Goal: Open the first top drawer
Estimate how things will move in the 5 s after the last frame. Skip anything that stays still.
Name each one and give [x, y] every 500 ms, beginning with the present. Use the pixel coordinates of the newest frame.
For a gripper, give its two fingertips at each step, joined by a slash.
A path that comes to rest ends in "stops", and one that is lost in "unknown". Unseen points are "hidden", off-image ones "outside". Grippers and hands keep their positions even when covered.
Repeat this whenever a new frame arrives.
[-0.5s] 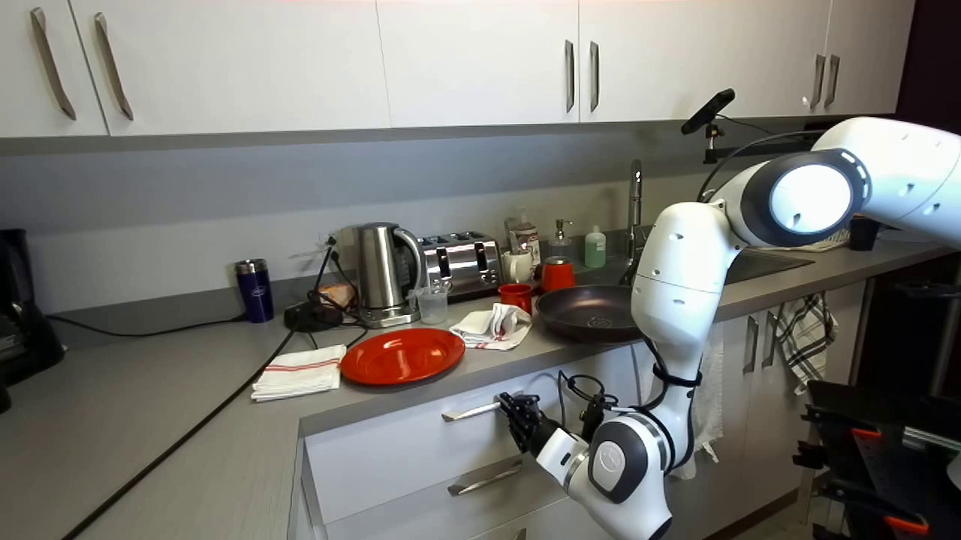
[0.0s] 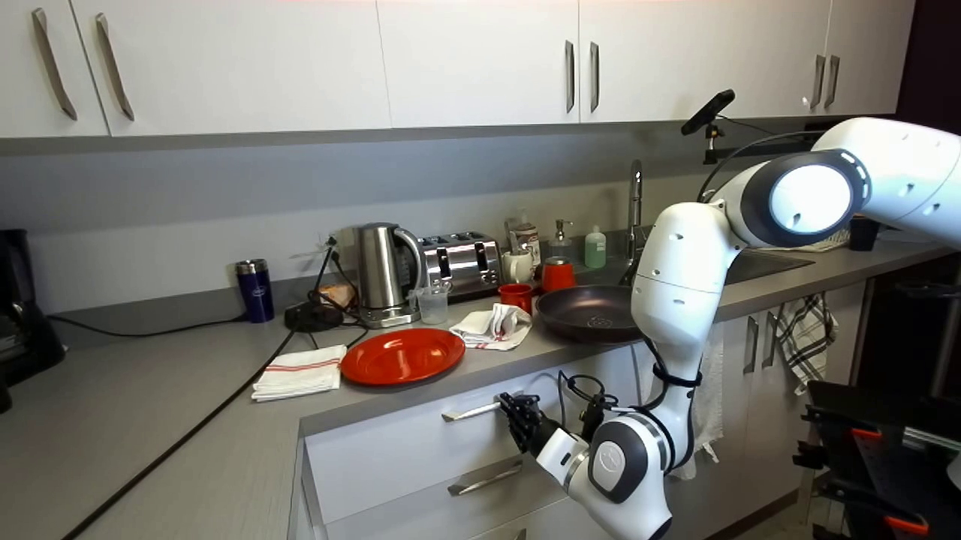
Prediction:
white drawer with metal handle: [479, 430] [479, 430] [479, 430] [480, 431] [480, 434] [481, 437] [483, 442] [501, 452] [521, 462] [529, 467] [529, 467]
gripper: [498, 398]/[497, 404] [498, 398]/[497, 404] [496, 397]/[496, 403] [497, 397]/[496, 403] [500, 400]/[499, 407] [502, 402]/[501, 408] [504, 405]/[503, 411] [538, 447]/[536, 453] [592, 515]/[588, 522] [600, 524]/[596, 531] [600, 524]/[596, 531]

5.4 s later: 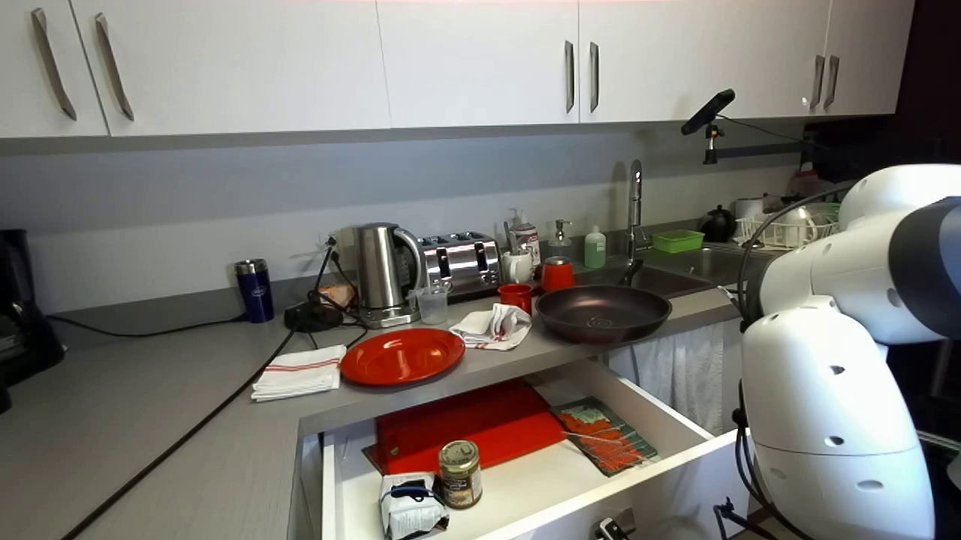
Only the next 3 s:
gripper: [600, 524]/[596, 531] outside outside outside outside [622, 506]/outside [839, 436]/outside

